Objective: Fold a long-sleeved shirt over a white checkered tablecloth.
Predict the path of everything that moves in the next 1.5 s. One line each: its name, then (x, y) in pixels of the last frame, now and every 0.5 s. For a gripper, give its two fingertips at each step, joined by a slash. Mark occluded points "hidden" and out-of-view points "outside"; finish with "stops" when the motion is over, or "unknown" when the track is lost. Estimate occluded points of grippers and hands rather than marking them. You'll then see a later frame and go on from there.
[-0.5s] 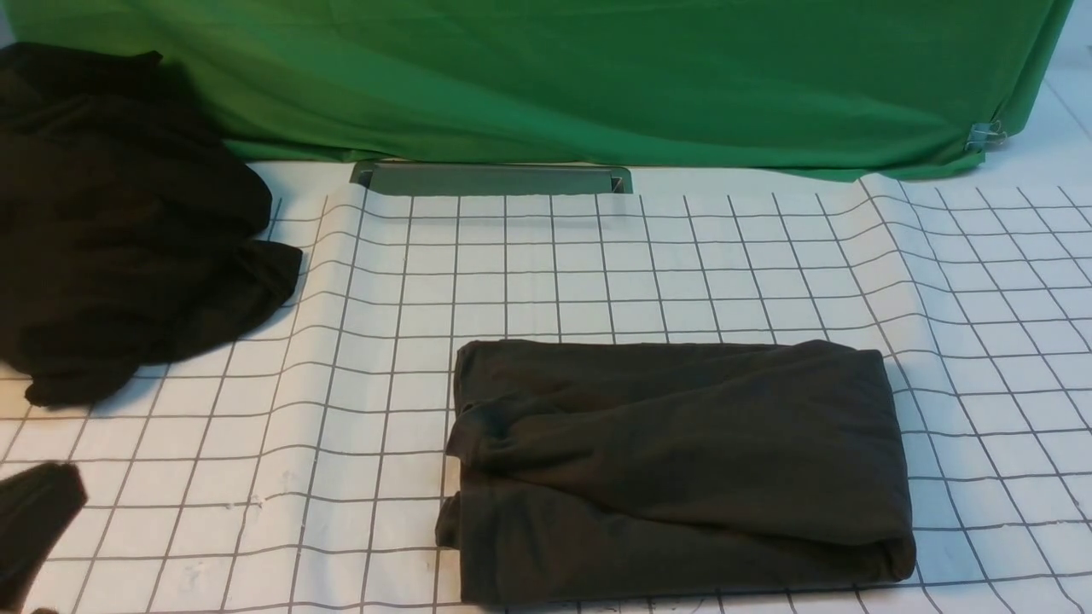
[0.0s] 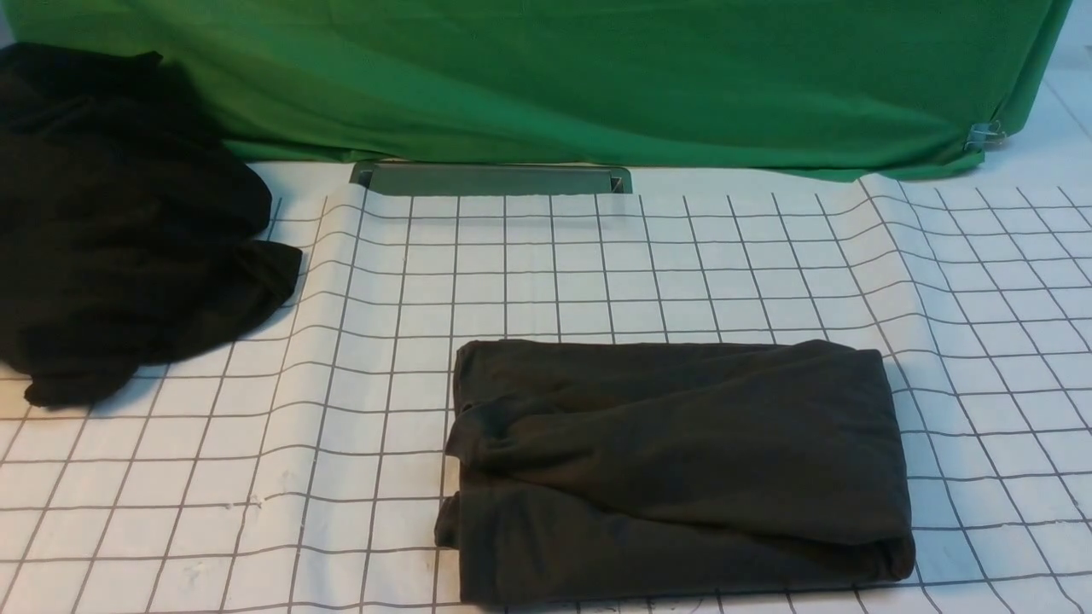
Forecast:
robot's left gripper: outside (4, 562)/(5, 562) stops

